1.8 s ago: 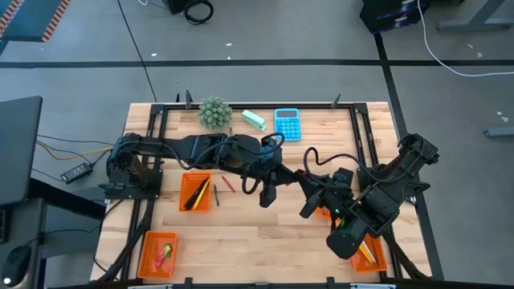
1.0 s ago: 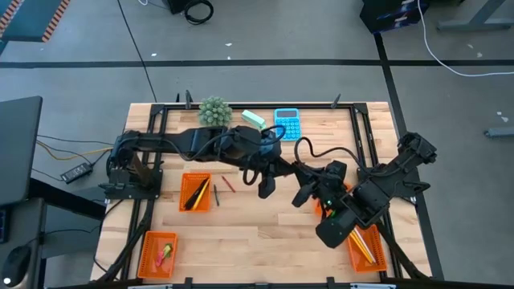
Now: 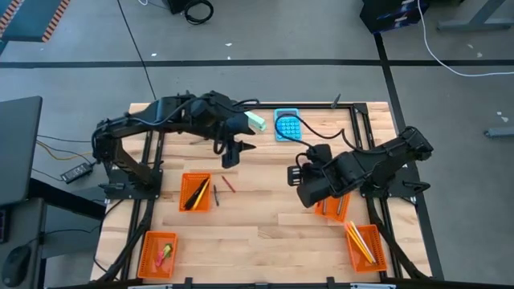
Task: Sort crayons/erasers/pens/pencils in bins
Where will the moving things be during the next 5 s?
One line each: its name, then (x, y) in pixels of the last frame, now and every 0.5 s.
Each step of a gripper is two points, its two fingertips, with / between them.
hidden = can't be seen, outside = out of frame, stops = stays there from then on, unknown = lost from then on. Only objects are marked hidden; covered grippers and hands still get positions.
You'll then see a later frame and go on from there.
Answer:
robot's left gripper: (254, 136)/(255, 149) (252, 135)/(253, 147) (255, 134)/(256, 145) (256, 132)/(257, 143) (256, 127)/(258, 137) (256, 124)/(259, 134) (241, 136)/(241, 146) (245, 158)/(242, 166) (228, 173)/(225, 178) (228, 179)/(226, 183) (231, 177)/(226, 181)
robot's right gripper: (302, 168)/(304, 168) (321, 193)/(323, 192) (324, 196)/(326, 196) (329, 195)/(331, 195) (328, 197)/(330, 197) (328, 198)/(330, 198) (327, 198)/(331, 198) (322, 198)/(329, 199) (323, 186)/(330, 186) (318, 184)/(325, 183) (317, 182)/(324, 180)

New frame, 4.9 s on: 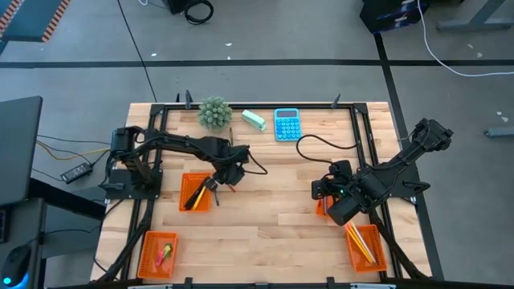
red crayon: (229, 184) hidden hidden hidden hidden hidden hidden hidden (272, 176) (295, 154) (300, 149)
robot's left gripper: (232, 177)/(228, 182) (231, 181)/(226, 185) (234, 182)/(230, 184) (233, 182)/(229, 185) (231, 184)/(226, 188) (230, 186)/(227, 188) (231, 186)/(230, 188) (248, 185)/(247, 186) (273, 178)/(272, 180) (300, 149)/(300, 151) (301, 148)/(301, 150)
robot's right gripper: (317, 181)/(324, 180) (317, 182)/(324, 180) (317, 182)/(324, 180) (316, 182)/(323, 181) (316, 183)/(323, 181) (315, 184)/(322, 182) (315, 184)/(322, 182) (316, 186)/(322, 184) (307, 171)/(311, 168) (312, 156)/(316, 152) (313, 149)/(318, 146)

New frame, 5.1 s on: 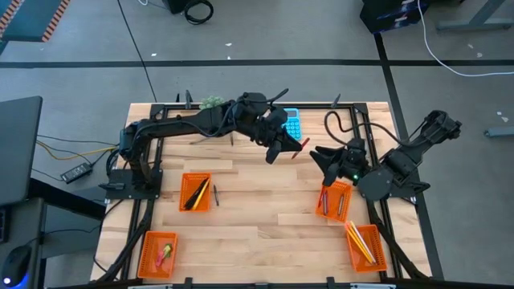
red crayon: (300, 149) (300, 150) (299, 149) (304, 147) (314, 167) (324, 188) hidden hidden hidden (329, 196) (329, 196)
robot's left gripper: (301, 148)/(301, 149) (301, 149)/(301, 150) (301, 149)/(301, 151) (301, 149)/(301, 150) (299, 152)/(299, 152) (291, 155)/(291, 155) (289, 156)/(289, 157) (287, 158)/(287, 159) (281, 159)/(281, 159) (281, 153)/(281, 153) (274, 160)/(274, 162)
robot's right gripper: (311, 151)/(316, 147) (304, 144)/(312, 140) (301, 141)/(309, 138) (304, 140)/(306, 139) (304, 142)/(305, 141) (316, 177)/(318, 176) (325, 200)/(327, 200) (331, 199)/(333, 198) (330, 197)/(332, 197) (332, 185)/(333, 185) (329, 187)/(331, 186)

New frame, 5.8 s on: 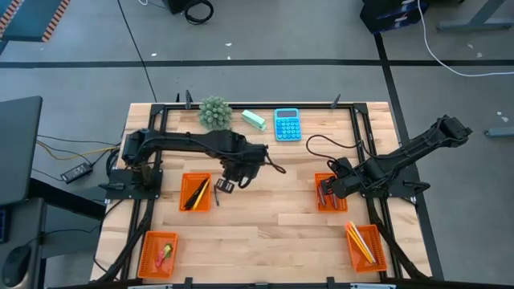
robot's left gripper: (240, 170)/(237, 175) (220, 180)/(227, 184) (222, 187)/(230, 190) (210, 188)/(217, 191) (213, 191)/(219, 194) (212, 192)/(217, 194) (212, 194)/(218, 197) (221, 194)/(225, 196) (218, 203)/(219, 207) (219, 207)/(217, 210) (217, 206)/(214, 209)

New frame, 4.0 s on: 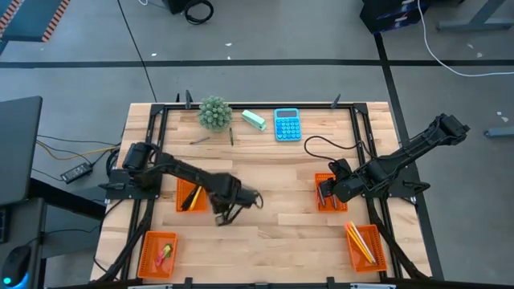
robot's left gripper: (218, 203)/(219, 207) (219, 207)/(217, 210) (217, 206)/(214, 209) (218, 203)/(214, 206) (214, 203)/(210, 206) (211, 200)/(208, 204) (210, 198)/(207, 202) (209, 193)/(206, 197) (217, 187)/(214, 192) (221, 180)/(218, 185) (222, 191)/(218, 194)

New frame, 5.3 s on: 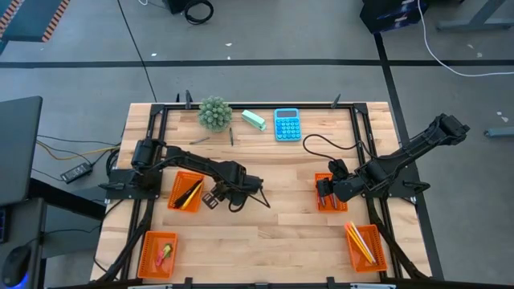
dark grey crayon: hidden hidden hidden hidden hidden hidden hidden hidden (270, 150) (301, 125) (312, 110)
robot's left gripper: (225, 190)/(221, 194) (223, 191)/(219, 194) (226, 185)/(222, 189) (229, 170)/(227, 175) (238, 167)/(236, 171) (237, 163)/(235, 167) (238, 165)/(236, 168) (242, 165)/(242, 167) (268, 157)/(269, 158) (306, 118)/(306, 119) (315, 113)/(315, 114)
robot's right gripper: (316, 186)/(319, 186) (316, 186)/(319, 186) (316, 186)/(319, 185) (316, 186)/(319, 185) (316, 184)/(319, 183) (316, 183)/(319, 183) (316, 184)/(319, 184) (316, 184)/(319, 184) (309, 172)/(311, 171) (330, 120)/(333, 117) (317, 113)/(323, 109)

